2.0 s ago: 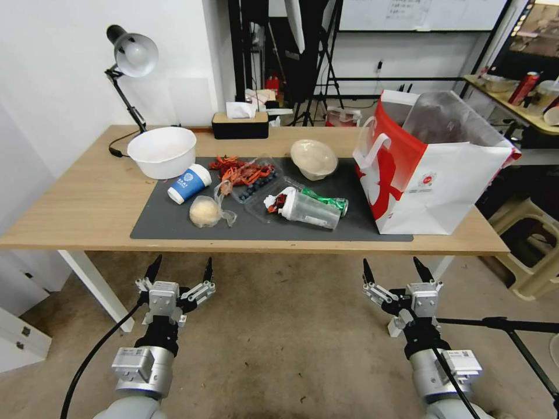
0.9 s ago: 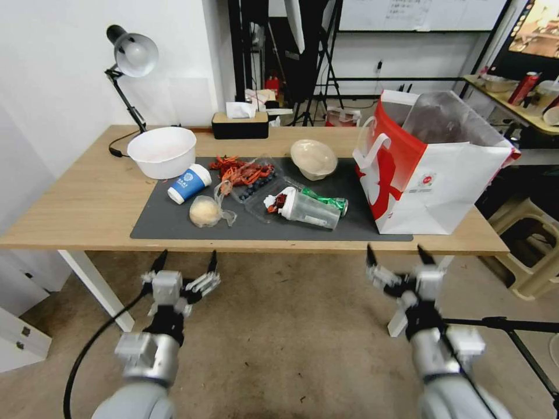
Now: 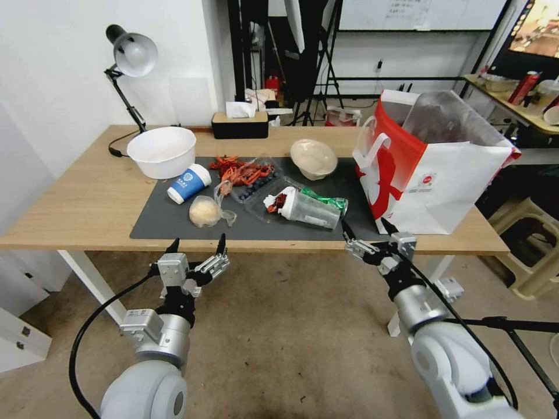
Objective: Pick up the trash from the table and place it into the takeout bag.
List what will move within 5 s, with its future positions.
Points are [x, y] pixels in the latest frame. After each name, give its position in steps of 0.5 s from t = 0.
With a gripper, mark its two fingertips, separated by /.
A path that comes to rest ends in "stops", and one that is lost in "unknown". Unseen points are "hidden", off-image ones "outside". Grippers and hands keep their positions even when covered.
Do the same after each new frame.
clear plastic cup with white lid: [309, 210] [309, 210] [309, 210] [306, 209] [303, 213] [300, 216] [320, 176] [394, 82] [458, 73] hidden hidden
robot's right gripper: [384, 219]/[346, 221] [358, 198]/[325, 209] [330, 202]/[303, 218] [325, 205]/[299, 220] [323, 213]/[298, 227] [315, 219]/[302, 227] [320, 195]/[306, 202] [408, 84]/[389, 83] [472, 99]/[444, 96] [481, 106]/[434, 99] [406, 133]/[366, 135]

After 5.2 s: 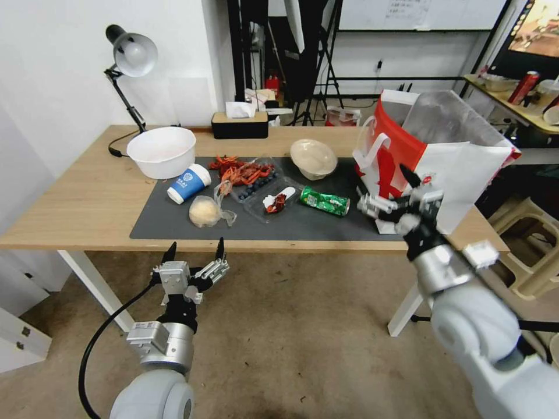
crushed green can: [325, 202] [325, 202] [325, 202] [325, 202] [325, 202] [325, 201] [325, 201] [322, 202] [321, 203] [328, 170] [379, 100]
robot's right gripper: [399, 161]/[356, 169] [397, 223]/[353, 228] [387, 238]/[344, 242] [387, 222]/[346, 226] [371, 197]/[334, 208] [352, 187]/[322, 203] [343, 189]/[316, 207] [340, 196]/[317, 211] [333, 206]/[320, 215] [331, 192]/[317, 201] [390, 97]/[368, 102]

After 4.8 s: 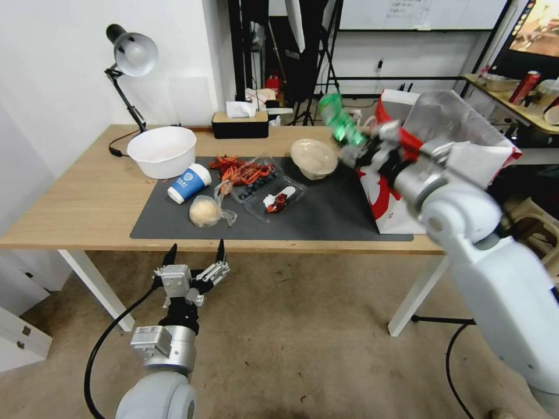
crushed green can: [341, 122] [434, 67] [447, 82] hidden hidden hidden hidden hidden hidden hidden hidden
robot's right gripper: [345, 142]/[328, 149] [446, 82]/[420, 85] [477, 95]/[436, 101] [431, 73]/[388, 77] [402, 159]/[353, 172] [398, 235]/[353, 240] [392, 245]/[349, 249] [383, 227]/[343, 227] [367, 199]/[333, 194] [344, 176]/[316, 164] [336, 173]/[311, 158]

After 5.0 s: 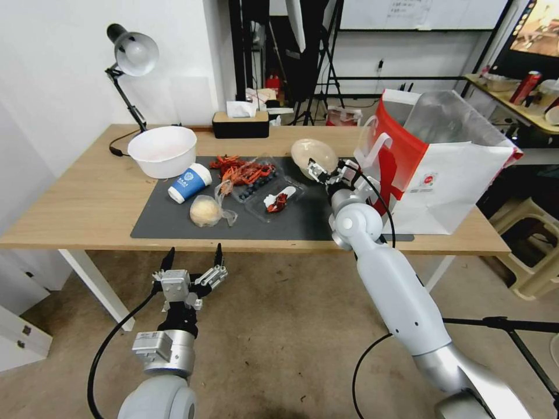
beige paper bowl: [314, 159] [314, 159] [313, 159] [309, 148] [291, 103] [358, 63] [429, 73] [434, 143] hidden hidden hidden
robot's right gripper: [336, 173]/[311, 158] [333, 174]/[313, 160] [329, 175]/[319, 167] [329, 167]/[329, 167] [312, 128]/[312, 128] [375, 85]/[375, 85] [452, 90]/[452, 90] [470, 115]/[457, 116] [463, 105]/[429, 99] [414, 153]/[371, 154] [419, 218]/[374, 219]

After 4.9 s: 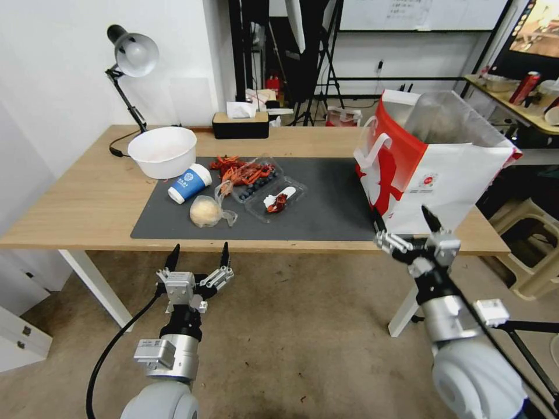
bun in clear plastic bag: [209, 210] [209, 210] [209, 210] [209, 210] [209, 210] [209, 209] [209, 207] [212, 199] [250, 165] [310, 123] [391, 92]
robot's left gripper: [181, 246]/[227, 244] [181, 246]/[227, 245] [184, 247]/[228, 246] [183, 233]/[225, 235] [186, 215]/[222, 219] [187, 209]/[220, 211] [191, 210]/[216, 212] [199, 203]/[208, 204] [235, 163]/[237, 164] [290, 117]/[292, 117] [384, 82]/[386, 83]
robot's right gripper: [421, 205]/[376, 207] [404, 245]/[362, 245] [406, 246]/[363, 245] [403, 244]/[361, 244] [408, 244]/[366, 244] [411, 244]/[369, 242] [412, 242]/[370, 241] [411, 243]/[369, 241] [413, 244]/[371, 242] [416, 244]/[374, 241] [418, 243]/[376, 239]

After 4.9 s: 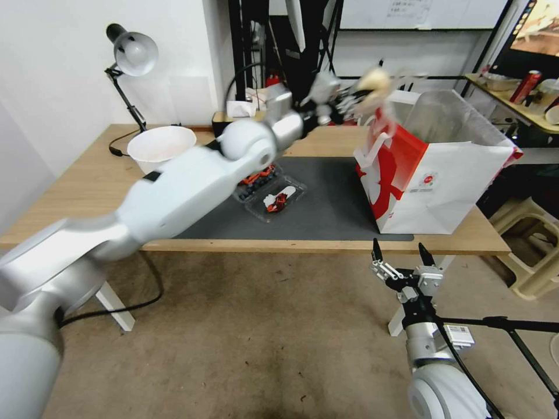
bun in clear plastic bag: [378, 92] [444, 93] [452, 104] hidden hidden hidden hidden hidden hidden hidden hidden
robot's left gripper: [370, 88]/[372, 89] [431, 84]/[433, 86] [441, 100]/[447, 106] [427, 88]/[451, 109] [376, 64]/[414, 80] [284, 98]/[318, 105] [227, 122]/[260, 128] [191, 157]/[226, 163] [162, 199]/[200, 203] [151, 232]/[189, 233] [148, 243]/[186, 243]

